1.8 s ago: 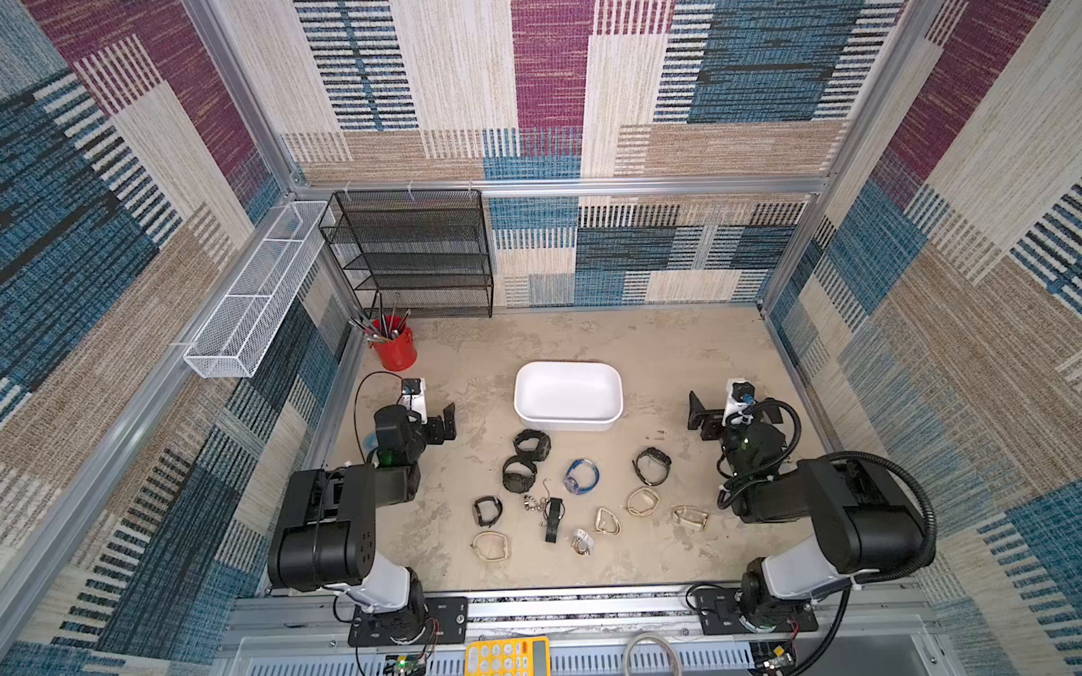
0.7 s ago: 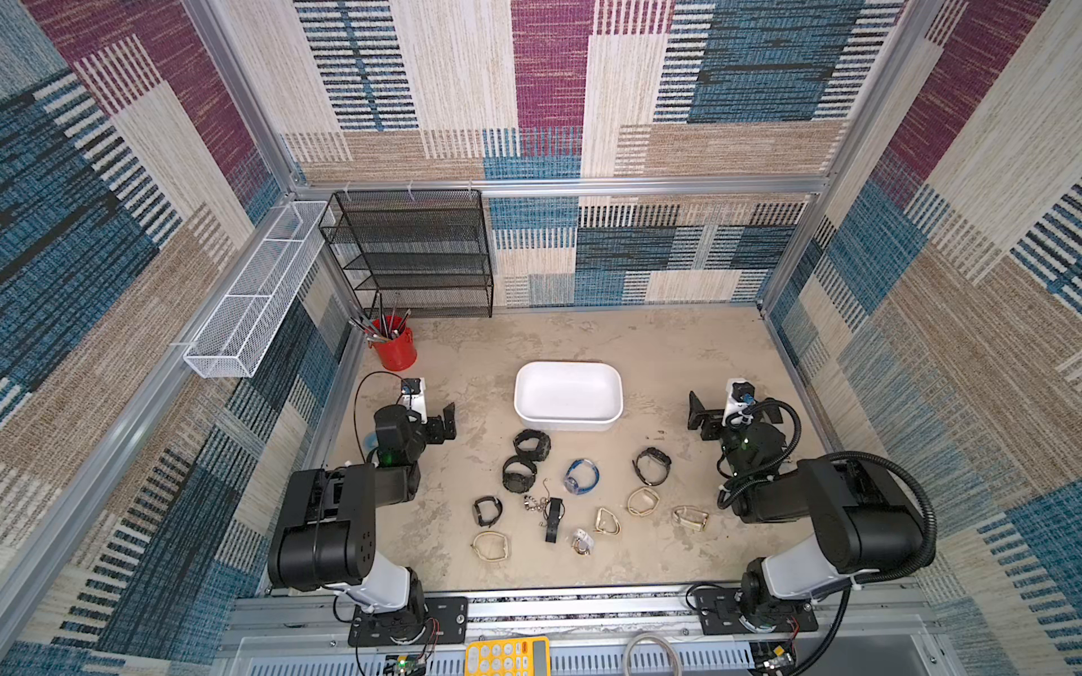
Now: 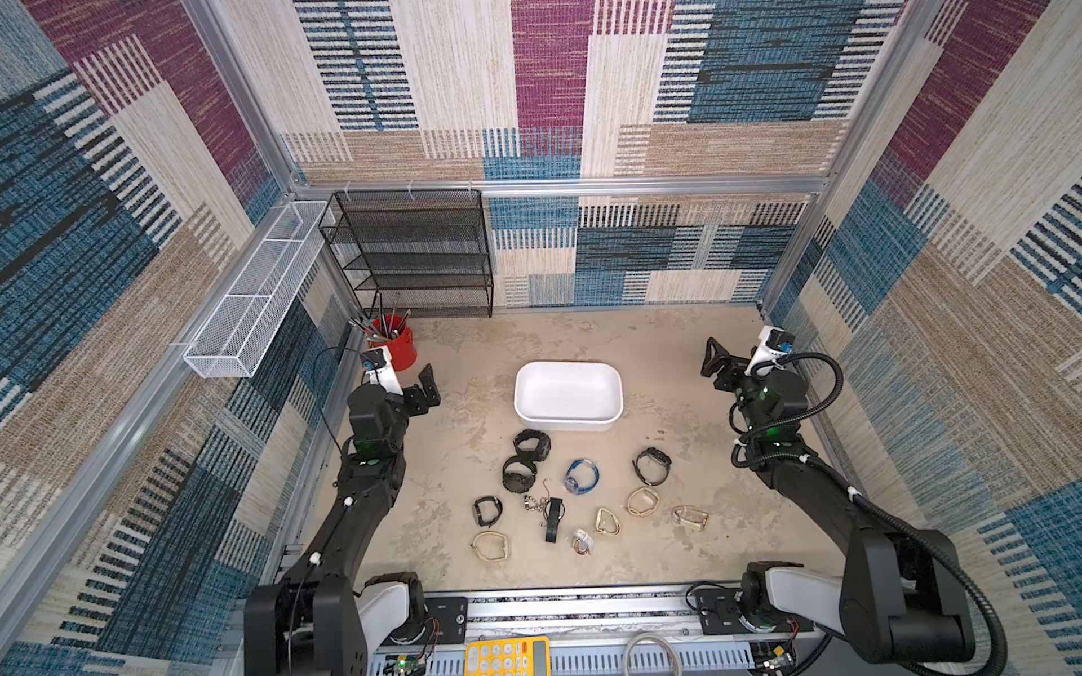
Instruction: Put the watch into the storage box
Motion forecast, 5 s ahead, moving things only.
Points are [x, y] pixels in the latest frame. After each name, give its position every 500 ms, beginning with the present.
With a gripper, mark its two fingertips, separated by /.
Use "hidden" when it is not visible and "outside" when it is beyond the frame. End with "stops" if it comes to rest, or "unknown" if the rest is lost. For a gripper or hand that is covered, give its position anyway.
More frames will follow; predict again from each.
slim black watch: [651, 466] [651, 466] [651, 466] [651, 466] [651, 466] [647, 465] [641, 448] [624, 411] [588, 393] [568, 389] [566, 389]
robot's left gripper: [386, 376]/[431, 368] [393, 392]/[431, 377] [465, 407]/[504, 403] [480, 418]/[520, 419] [482, 421]/[521, 422] [483, 423]/[521, 424] [488, 424]/[524, 424] [491, 418]/[526, 418] [472, 438]/[509, 437] [472, 448]/[509, 445] [472, 448]/[508, 443]
robot's right gripper: [712, 340]/[753, 349] [694, 360]/[731, 375] [642, 418]/[676, 425] [624, 459]/[651, 462] [625, 463]/[644, 466] [633, 461]/[635, 461] [627, 437]/[630, 438] [616, 398]/[619, 397] [576, 381]/[579, 381] [556, 383]/[559, 383] [556, 392]/[560, 391]

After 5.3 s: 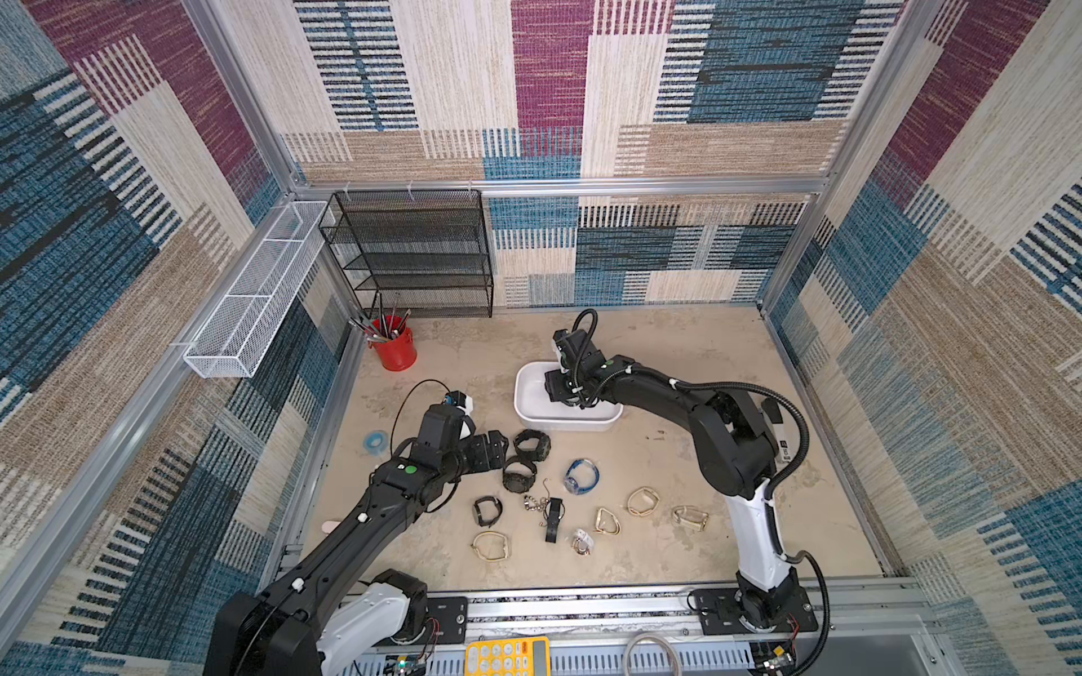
chunky black watch: [531, 444] [531, 444] [531, 444] [531, 444] [531, 444] [528, 439] [525, 428] [532, 407] [540, 391] stops
robot's left gripper: [471, 448]/[507, 442] [476, 446]/[510, 440] [488, 444]/[515, 437] [504, 440]/[525, 437] [509, 444]/[521, 443] [515, 440]/[518, 440] [508, 428]/[511, 428] [516, 402]/[520, 402] [527, 386]/[530, 386] stops
robot's right gripper: [546, 386]/[569, 380] [568, 384]/[606, 374] [583, 399]/[623, 391] [588, 398]/[628, 391] stops

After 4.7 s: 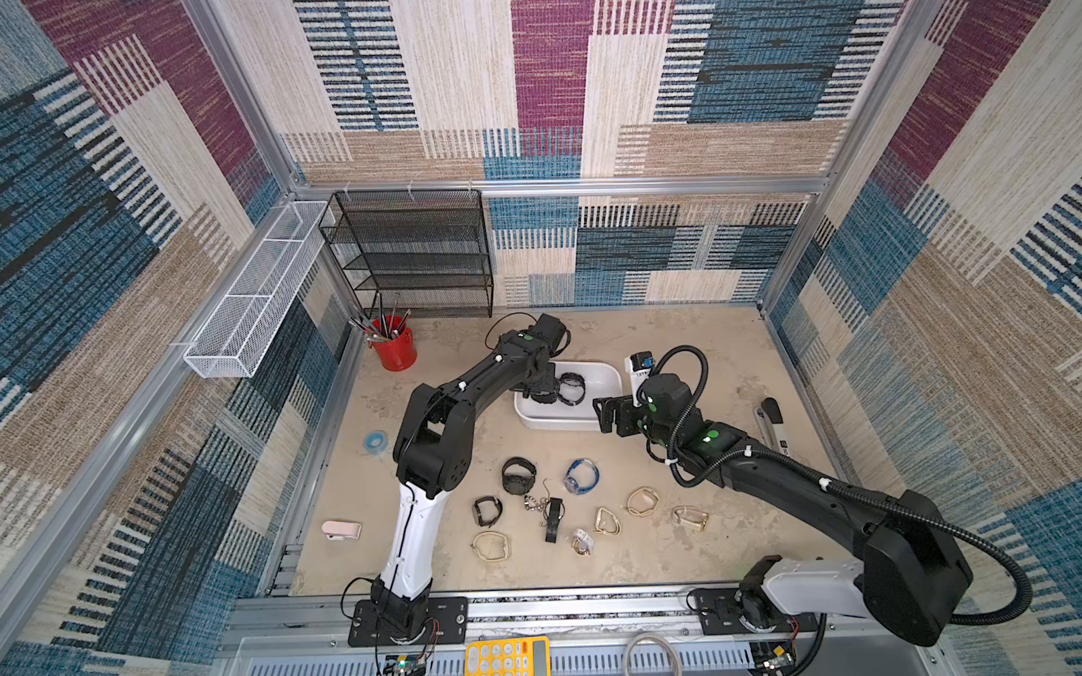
robot's left gripper: [530, 385]/[533, 385] [529, 381]/[541, 382] [520, 384]/[555, 383] [514, 410]/[553, 409] [504, 416]/[544, 417] [499, 419]/[539, 423] [498, 419]/[539, 425] [498, 418]/[538, 425] [497, 417]/[537, 423] [491, 429]/[531, 434] [487, 441]/[526, 444]
robot's right gripper: [594, 402]/[634, 395] [594, 401]/[634, 394] [594, 401]/[634, 394] [591, 402]/[631, 396] [613, 435]/[653, 433] [647, 483]/[683, 489] [663, 507]/[693, 513] [663, 514]/[684, 518] [670, 508]/[674, 509] [659, 461]/[661, 462] [616, 412]/[618, 412]

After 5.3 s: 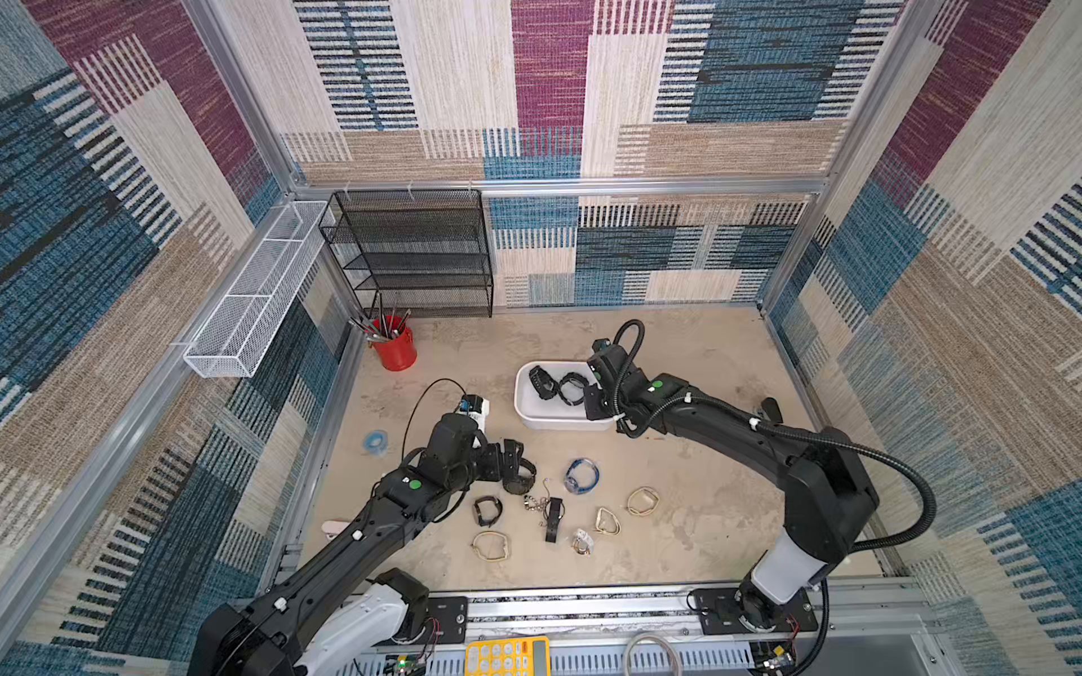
wide-strap black watch: [519, 473] [519, 473] [519, 473] [519, 473] [519, 473] [519, 473] [519, 473] [519, 474] [520, 473] [527, 450] [534, 419]
robot's left gripper: [482, 446]/[522, 447] [474, 447]/[515, 447] [473, 448]/[515, 448] [473, 444]/[515, 442] [474, 445]/[515, 443] [479, 449]/[516, 448] [483, 459]/[511, 459] [491, 466]/[513, 465] [506, 469]/[512, 469] [512, 447]/[514, 447] [518, 414]/[520, 415]
robot's right gripper: [595, 396]/[597, 396] [585, 387]/[587, 386] [585, 390]/[587, 390] [578, 390]/[595, 387] [571, 375]/[609, 368] [587, 389]/[625, 381] [582, 404]/[617, 392] [570, 440]/[600, 419] [568, 445]/[598, 423] [565, 442]/[595, 421] [567, 434]/[598, 415]

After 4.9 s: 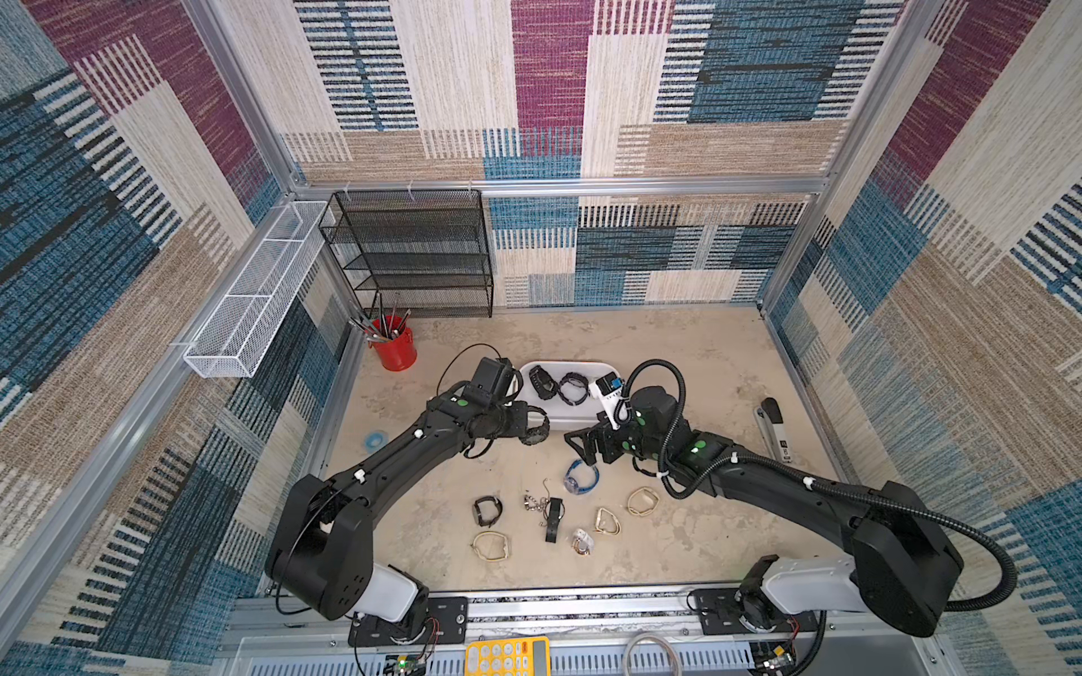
wide-strap black watch: [533, 424] [541, 399] stops
robot's left gripper: [518, 421]/[520, 421] [528, 395]/[529, 395] [533, 395]/[534, 395] [530, 398]/[536, 399] [521, 391]/[549, 393] [518, 398]/[555, 399] [512, 413]/[551, 415] [506, 425]/[544, 428] stops
robot's right gripper: [566, 437]/[597, 417] [574, 433]/[606, 415] [576, 431]/[610, 414] [576, 431]/[610, 415] [575, 428]/[610, 411] [575, 426]/[609, 410] [579, 428]/[615, 416] [600, 452]/[635, 446] [620, 496]/[651, 492] [623, 506]/[646, 504] [623, 507]/[631, 505]

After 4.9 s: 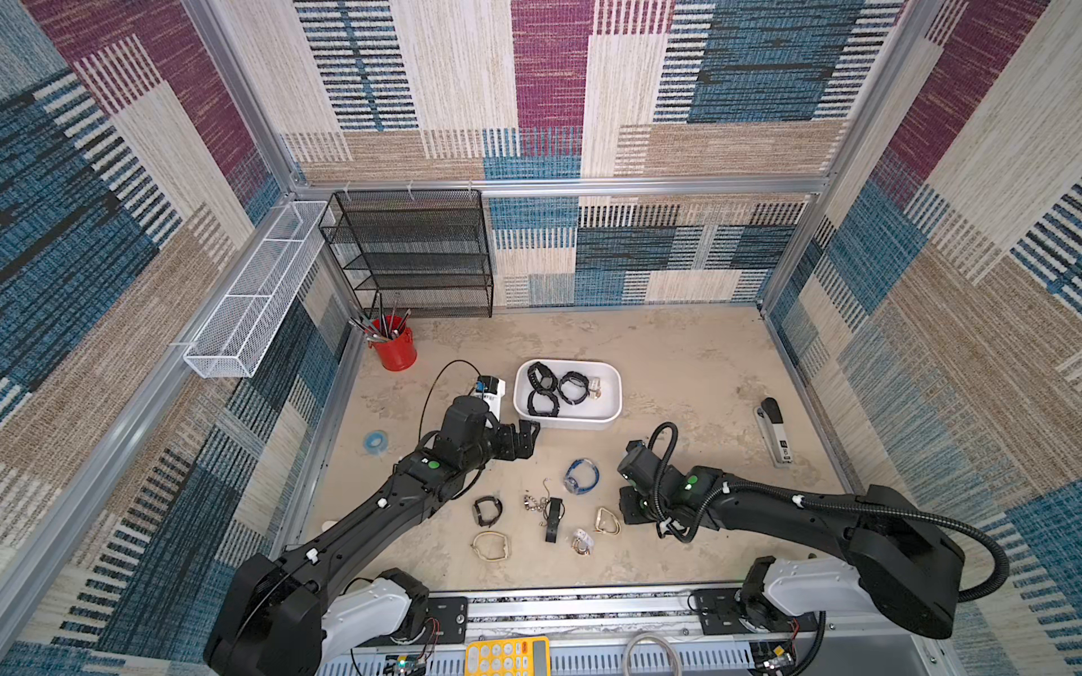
robot's left gripper: [501, 423]/[539, 426] [499, 427]/[538, 430] [500, 429]/[538, 431] [498, 433]/[536, 436] [496, 435]/[534, 437] [497, 436]/[535, 437] [498, 434]/[536, 435] [502, 434]/[539, 434] [499, 437]/[536, 437] [473, 466]/[509, 461] [476, 486]/[505, 479]
robot's right gripper: [621, 507]/[635, 505] [622, 498]/[624, 498] [608, 469]/[610, 468] [593, 408]/[595, 407] [576, 389]/[578, 389] [579, 401]/[581, 401] [567, 404]/[589, 398] [573, 401]/[611, 391] stops

